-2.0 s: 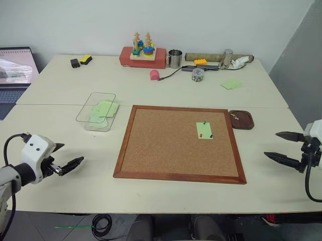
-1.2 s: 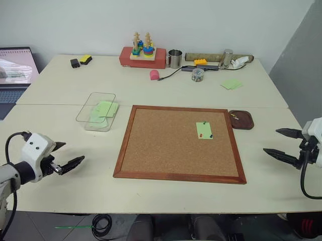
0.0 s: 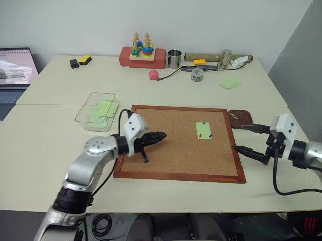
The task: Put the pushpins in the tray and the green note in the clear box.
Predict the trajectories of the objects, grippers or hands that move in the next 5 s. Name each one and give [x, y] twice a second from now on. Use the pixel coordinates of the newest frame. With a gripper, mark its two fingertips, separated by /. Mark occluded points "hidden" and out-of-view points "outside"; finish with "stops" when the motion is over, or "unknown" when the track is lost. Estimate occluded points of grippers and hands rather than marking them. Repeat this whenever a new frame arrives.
green pushpin: [205, 123] [205, 123] [205, 123] [205, 122] [206, 119] [207, 115] [228, 115] [243, 120] [243, 120] hidden hidden
left gripper: [164, 133]/[167, 135] [170, 138]/[171, 139] stops
right gripper: [242, 127]/[233, 147] [215, 116]/[204, 132] [209, 117]/[200, 128] [205, 120]/[203, 124] [206, 117]/[204, 120] [207, 114]/[206, 116] [227, 113]/[227, 115] [242, 117]/[240, 121] [238, 118]/[233, 125] [226, 124]/[219, 132] [215, 129]/[208, 138]

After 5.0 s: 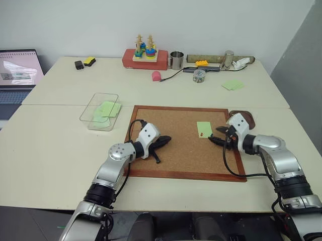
green note: [205, 130] [205, 130] [204, 130] [204, 130] [205, 130] [205, 130] [205, 130] [205, 130] [205, 130] [205, 126] [205, 122]
blue pushpin: [211, 135] [210, 132] [209, 128] [213, 125] [224, 122] [235, 120] [238, 120] hidden hidden hidden hidden
red pushpin: [201, 134] [201, 134] [201, 134] [201, 134] [202, 134] [203, 134] [203, 135] [203, 135] [203, 135] [203, 131] [202, 127]
right gripper: [215, 129]/[208, 138] [212, 127]/[208, 133] [209, 126]/[207, 128] [212, 123]/[212, 125] [223, 120]/[222, 122] [235, 118]/[233, 120] [235, 117]/[231, 122] [223, 121]/[215, 131] [210, 125]/[200, 139] [206, 124]/[198, 135] [204, 123]/[199, 129]

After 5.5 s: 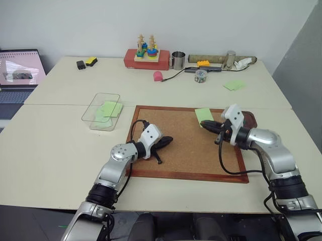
green note: [205, 117] [198, 110] [191, 107] [185, 108] [179, 109] [174, 116] [179, 114] [184, 118] [183, 118] [129, 98] [93, 97]
red pushpin: [202, 124] [196, 120] [189, 119] [184, 121] [180, 124] [180, 118] hidden [245, 123] [243, 124] hidden hidden
left gripper: [172, 138]/[173, 139] [173, 122]/[178, 124] [177, 113]/[185, 114] [180, 111]/[185, 111] [183, 108]/[186, 109] [178, 114]/[180, 115] [184, 113]/[186, 113] [189, 117]/[191, 118] [188, 116]/[190, 117] [134, 97]/[136, 98] [97, 97]/[99, 97]
right gripper: [201, 122]/[200, 124] [194, 118]/[194, 121] [187, 117]/[187, 120] [182, 119]/[182, 122] [177, 122]/[177, 125] [178, 116]/[178, 119] [240, 119]/[239, 121] [245, 120]/[242, 124] [247, 113]/[241, 124] [213, 90]/[203, 114] [195, 98]/[188, 123]

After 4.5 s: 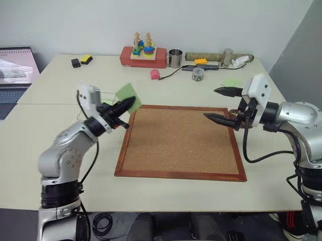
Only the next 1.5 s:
green note: [129, 98] [93, 97] [99, 112] [101, 113]
left gripper: [134, 97]/[136, 98] [97, 97]/[99, 97] [88, 98]/[105, 98] [83, 120]/[98, 140]
right gripper: [213, 90]/[203, 114] [195, 98]/[188, 123] [196, 100]/[189, 125] [235, 112]/[229, 135]

